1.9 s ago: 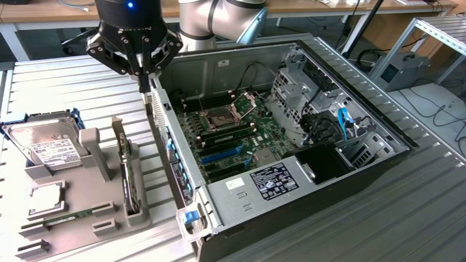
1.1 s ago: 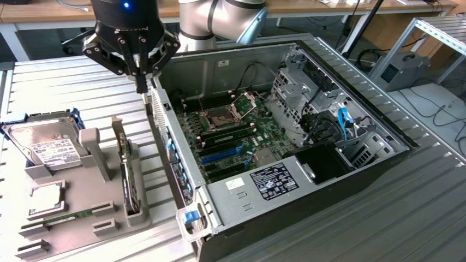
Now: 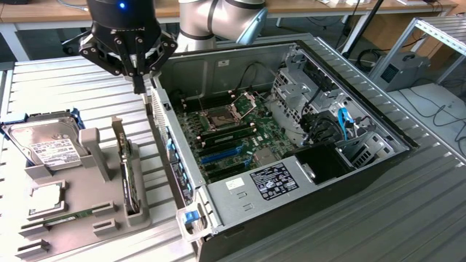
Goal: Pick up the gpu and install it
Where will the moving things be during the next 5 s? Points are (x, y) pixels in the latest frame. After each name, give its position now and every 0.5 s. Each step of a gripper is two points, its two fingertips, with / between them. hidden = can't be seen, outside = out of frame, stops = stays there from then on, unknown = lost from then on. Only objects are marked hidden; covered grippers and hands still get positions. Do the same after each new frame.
gripper: (141, 90)/(141, 90) (139, 90)/(139, 90) (137, 91)/(137, 91) (136, 91)/(136, 91) (135, 91)/(135, 91) (134, 91)/(133, 91) (133, 91)/(133, 92) (133, 91)/(133, 92) (133, 92)/(133, 92) (135, 97)/(134, 98) (137, 107)/(137, 107)

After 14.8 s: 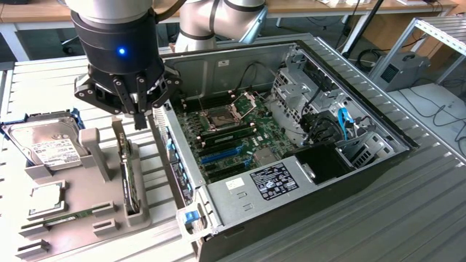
gripper: (143, 125)/(142, 125) (143, 126)/(142, 126) (143, 127)/(143, 127) (143, 127)/(143, 127) (143, 128)/(143, 128) (144, 129)/(143, 129) (144, 130)/(144, 131) (145, 132)/(144, 132) (145, 134)/(145, 134) stops

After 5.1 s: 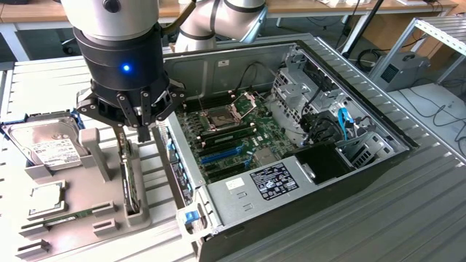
gripper: (146, 137)/(146, 137) (146, 137)/(146, 138) (146, 137)/(146, 138) (147, 137)/(146, 138) (155, 136)/(137, 139) (157, 135)/(135, 140) (157, 135)/(134, 140) stops

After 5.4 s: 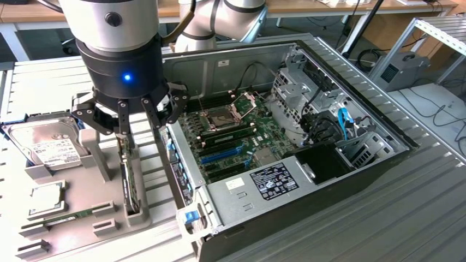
gripper: (157, 139)/(135, 144) (157, 140)/(135, 144) (156, 140)/(134, 145) (155, 141)/(133, 146) (154, 142)/(132, 147) (151, 143)/(129, 148) (148, 145)/(125, 149) (146, 146)/(123, 151) stops

